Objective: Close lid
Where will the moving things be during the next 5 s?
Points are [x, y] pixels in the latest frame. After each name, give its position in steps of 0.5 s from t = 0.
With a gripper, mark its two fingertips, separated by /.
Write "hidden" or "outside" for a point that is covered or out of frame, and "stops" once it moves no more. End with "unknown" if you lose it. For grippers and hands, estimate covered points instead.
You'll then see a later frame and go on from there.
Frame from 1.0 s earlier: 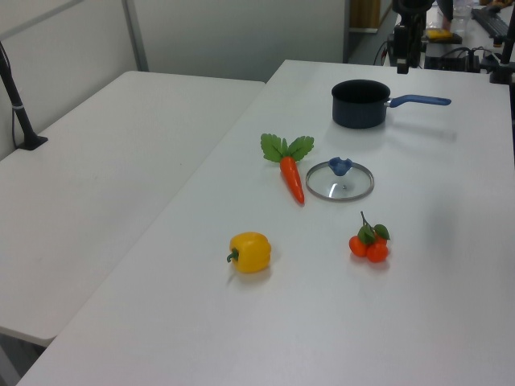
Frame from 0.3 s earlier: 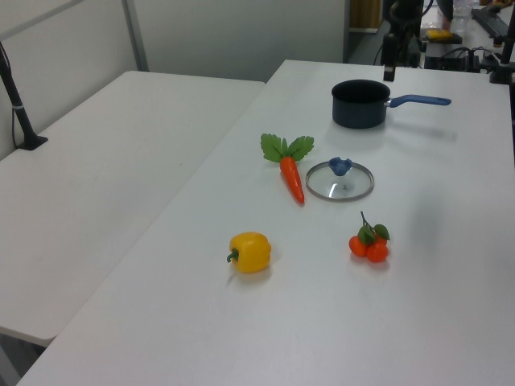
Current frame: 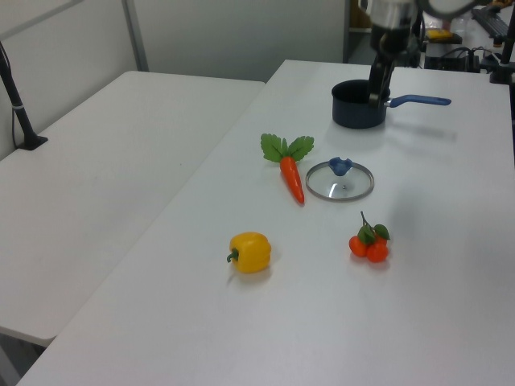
glass lid with blue knob: [340, 179] [340, 179] [340, 179] [340, 179] [340, 179] [340, 179] [340, 179] [340, 179] [337, 174] [340, 138] [358, 79]
gripper: [384, 89]/[374, 107] [362, 125]/[353, 144] [358, 140]/[350, 159] [352, 149]/[346, 168] [343, 153]/[336, 171] [343, 155]/[336, 171] [345, 159]/[338, 176] [344, 162]/[338, 176] [341, 161]/[334, 171] [344, 124]/[333, 133] [364, 65]/[352, 73]

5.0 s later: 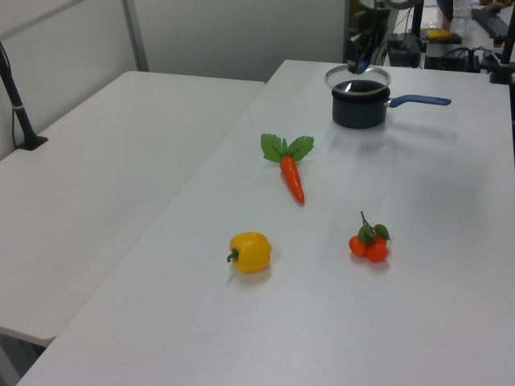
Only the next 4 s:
glass lid with blue knob: [357, 79] [372, 74] [360, 78] [360, 85] [360, 88] stops
gripper: [364, 66]/[351, 73] [377, 61]/[367, 68] [367, 65]/[357, 72] [366, 72]/[355, 79] [366, 76]/[356, 83] [368, 78]/[357, 84] [371, 73]/[355, 83] [354, 66]/[339, 78] [379, 60]/[370, 76]

